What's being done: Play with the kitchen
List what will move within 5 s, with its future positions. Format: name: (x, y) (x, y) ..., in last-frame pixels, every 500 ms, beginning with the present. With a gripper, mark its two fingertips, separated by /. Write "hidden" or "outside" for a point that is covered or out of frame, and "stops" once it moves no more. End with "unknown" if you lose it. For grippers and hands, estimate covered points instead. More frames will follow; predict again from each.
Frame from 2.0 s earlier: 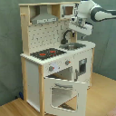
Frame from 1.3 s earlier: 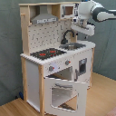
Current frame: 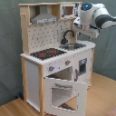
white robot gripper: (79, 35)/(89, 39) (79, 34)/(90, 38) (80, 32)/(90, 36) (79, 31)/(90, 35) (79, 29)/(89, 34) (76, 32)/(86, 37) (73, 38)/(82, 42) (74, 48)/(84, 50) (74, 58)/(83, 59) (72, 64)/(82, 64) (70, 72)/(80, 72)

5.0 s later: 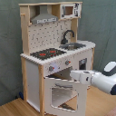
white oven door with window: (65, 98) (65, 98) (65, 98) (65, 98) (65, 98) (65, 98) (65, 98) (65, 98) (65, 98) (65, 97) (65, 95)
white robot gripper: (70, 72)/(80, 72) (70, 79)/(80, 78) (69, 86)/(79, 84) (66, 88)/(75, 86) (64, 89)/(72, 88) (64, 90)/(72, 90) (65, 90)/(71, 92) (65, 90)/(70, 93) (65, 88)/(70, 93) (67, 87)/(71, 93) (69, 83)/(72, 90)

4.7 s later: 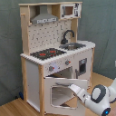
white oven door with window: (65, 96) (64, 94) (63, 92) (62, 91) (62, 91) (60, 90) (59, 89) (59, 89) stops
white robot gripper: (68, 86)/(71, 93) (69, 82)/(72, 89) (69, 79)/(72, 87) (69, 78)/(71, 86) (68, 77)/(70, 84) (66, 74)/(68, 81) (65, 72)/(67, 80) (65, 71)/(68, 79) (65, 71)/(68, 78) (66, 71)/(70, 78) (67, 70)/(71, 76)

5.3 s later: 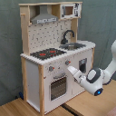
white robot gripper: (67, 69)/(72, 75) (66, 67)/(71, 73) (63, 66)/(67, 72) (59, 66)/(63, 72) (56, 67)/(60, 73) (54, 67)/(57, 73) (51, 65)/(54, 73) (49, 66)/(53, 74) (49, 66)/(53, 73) (50, 67)/(52, 72) (50, 67)/(52, 71)

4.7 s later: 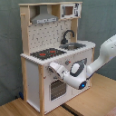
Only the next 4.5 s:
white robot gripper: (50, 67)/(52, 71) (50, 67)/(53, 71) (49, 68)/(53, 70) (49, 68)/(53, 69) (49, 69)/(54, 69) (49, 70)/(54, 68) (49, 70)/(54, 68) (49, 71)/(56, 68) (49, 71)/(57, 68) (49, 72)/(58, 69)

